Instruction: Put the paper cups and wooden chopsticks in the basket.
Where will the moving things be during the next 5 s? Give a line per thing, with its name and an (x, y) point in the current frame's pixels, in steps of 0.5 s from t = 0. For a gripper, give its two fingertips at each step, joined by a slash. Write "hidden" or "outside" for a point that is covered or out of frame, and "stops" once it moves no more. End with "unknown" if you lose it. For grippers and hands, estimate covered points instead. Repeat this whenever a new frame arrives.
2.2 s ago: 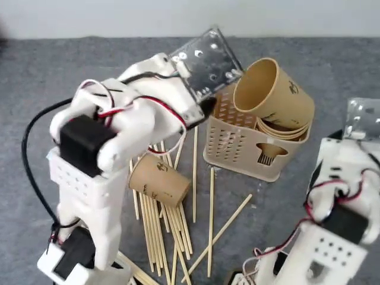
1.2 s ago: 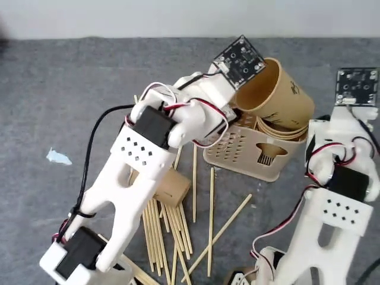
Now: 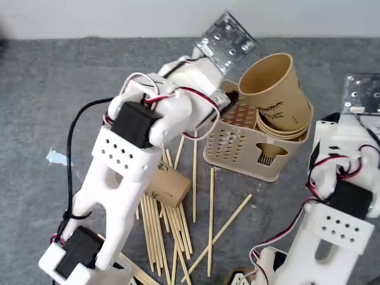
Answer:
brown paper cup: (277, 93) (277, 93) (289, 100) (288, 105) (286, 111) stops
brown paper cup: (159, 180) (159, 180) (159, 180) (159, 180) (159, 180) (159, 180) (162, 181) (176, 189) (195, 203) (211, 212) (217, 206)
wooden chopstick: (211, 222) (211, 222) (211, 222) (211, 222) (211, 222) (211, 222) (211, 222) (211, 222) (217, 222) (220, 223) (222, 223)
wooden chopstick: (179, 202) (179, 202) (179, 202) (179, 202) (179, 202) (179, 202) (179, 202) (185, 200) stops
left gripper: (234, 89)/(239, 93) (236, 85)/(241, 89) (257, 81)/(262, 84) (210, 98)/(215, 102) (163, 115)/(169, 119) (120, 132)/(126, 135) (128, 160)/(133, 163) (146, 177)/(151, 181) (173, 190)/(177, 199) (195, 199)/(198, 210) (201, 198)/(204, 206)
right gripper: (337, 113)/(344, 114) (342, 105)/(349, 106) (321, 112)/(327, 113) (319, 131)/(326, 133) (318, 151)/(324, 152) (268, 173)/(274, 172) (251, 182)/(257, 179) (250, 183)/(256, 180) (273, 182)/(279, 180) (293, 184)/(299, 182) (309, 188)/(315, 187)

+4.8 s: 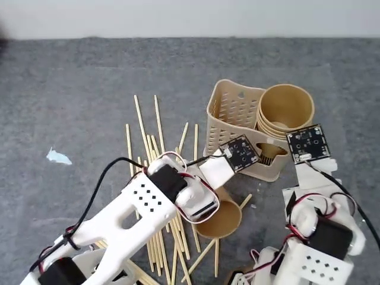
brown paper cup: (217, 211) (217, 199) (245, 159) (272, 118) (287, 110) (297, 110) (294, 106) (284, 103) (282, 101) (283, 97) (287, 97)
wooden chopstick: (218, 223) (227, 224) (216, 224) (205, 223) (202, 222) stops
left gripper: (201, 202)/(204, 211) (202, 192)/(205, 198) (225, 141)/(230, 146) (248, 91)/(254, 94) (263, 84)/(270, 87) (270, 83)/(283, 90) (254, 69)/(285, 86) (246, 64)/(279, 81) (257, 67)/(289, 84) (271, 75)/(293, 86) (278, 85)/(292, 94)
right gripper: (297, 186)/(304, 185) (325, 190)/(332, 191) (332, 194)/(339, 195) (339, 198)/(346, 199) (340, 199)/(346, 200) (338, 200)/(345, 201) (337, 200)/(344, 201) stops

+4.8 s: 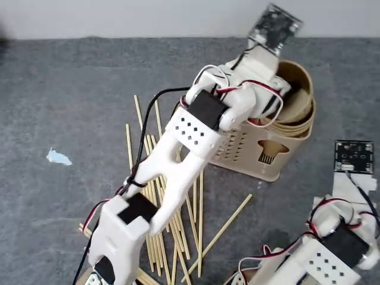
brown paper cup: (286, 94) (290, 102) (294, 108) (294, 108) (294, 108) (294, 108) (292, 108) (289, 111) (287, 113) (288, 109) (286, 112)
left gripper: (275, 83)/(289, 91) (281, 87)/(297, 98) (278, 85)/(299, 101) (236, 63)/(270, 87) (152, 68)/(196, 96) (81, 98)/(128, 112) (85, 116)/(127, 127) (90, 140)/(129, 152) (90, 161)/(127, 172) (70, 158)/(102, 164) (50, 159)/(62, 158)
right gripper: (335, 199)/(342, 200) (335, 199)/(342, 200) (337, 197)/(343, 198) (347, 182)/(353, 183) (358, 137)/(365, 138) (317, 79)/(324, 78) (290, 70)/(297, 69) (285, 80)/(291, 79) (281, 92)/(288, 90) (266, 102)/(273, 100) (219, 137)/(229, 132)

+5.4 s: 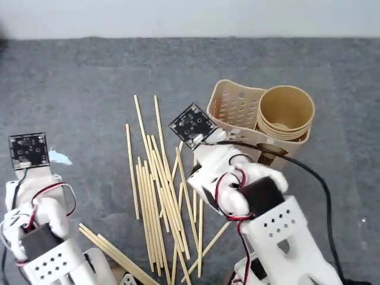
wooden chopstick: (201, 222) (201, 222) (201, 222) (201, 222) (207, 223) (216, 220) stops
wooden chopstick: (216, 238) (216, 238) (216, 238) (216, 238) (216, 251) (221, 258) (220, 259) (221, 259) (221, 259) (221, 259) (226, 259)
wooden chopstick: (173, 207) (173, 207) (173, 207) (173, 207) (178, 207) (173, 184) (164, 159) (160, 161) (161, 177) (164, 177) (171, 178)
wooden chopstick: (177, 239) (177, 239) (177, 239) (177, 239) (175, 237) (176, 236) (179, 233) (180, 229) (185, 230) (186, 230) (194, 223)
left gripper: (43, 177)/(56, 177) (63, 196)/(74, 196) (62, 199)/(73, 199) stops
right gripper: (196, 167)/(207, 159) (186, 184)/(201, 175) (174, 186)/(192, 177) (165, 189)/(185, 179) (168, 188)/(176, 183) (170, 180)/(176, 177) (165, 164)/(170, 162) (163, 169)/(172, 164) (163, 177)/(180, 168) (167, 183)/(183, 174) (176, 186)/(181, 183)

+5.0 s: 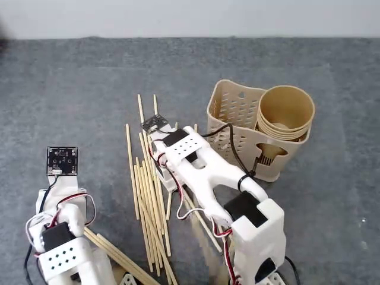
wooden chopstick: (216, 217) (220, 211) (222, 208) stops
wooden chopstick: (226, 259) (235, 255) (237, 245) stops
wooden chopstick: (192, 205) (200, 211) (210, 194) stops
wooden chopstick: (171, 178) (173, 165) (178, 123) (222, 56) (246, 37) (246, 37) (236, 81) (227, 111) (235, 108) stops
wooden chopstick: (194, 223) (188, 190) (185, 142) (221, 71) (242, 53) (245, 45) (235, 79) (223, 106) (226, 109) stops
right gripper: (176, 186)/(181, 183) (170, 165)/(175, 162) (168, 108)/(174, 105) (218, 37)/(226, 35) (246, 10)/(254, 9) (248, 11)/(255, 11) (241, 53)/(253, 51) (221, 92)/(239, 87) (193, 147)/(210, 139) (189, 178)/(206, 169) (191, 180)/(208, 172)

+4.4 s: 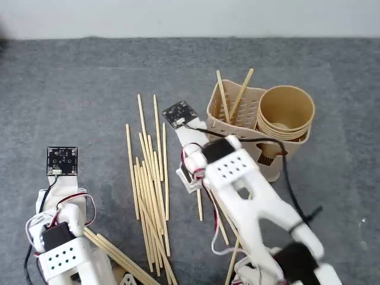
wooden chopstick: (222, 208) (222, 208) (220, 209) (210, 213) (192, 190) (207, 129) (231, 61) (238, 55) (227, 97) hidden (224, 107)
wooden chopstick: (237, 245) (237, 245) (237, 244) (240, 244) (227, 234) (221, 230) (217, 228) stops
wooden chopstick: (197, 172) (197, 172) (196, 172) (188, 172) (170, 154) (194, 105) (228, 50) (238, 48) (230, 96) hidden (229, 107)
wooden chopstick: (210, 194) (210, 194) (208, 194) (201, 195) (189, 179) (186, 175) stops
right gripper: (189, 177)/(206, 169) (190, 180)/(208, 172) (191, 182)/(207, 174) (188, 179)/(195, 176) (169, 157)/(174, 153) (189, 93)/(196, 90) (219, 21)/(230, 18) (231, 26)/(242, 24) (230, 55)/(247, 52) (202, 114)/(220, 109) (173, 143)/(191, 137)

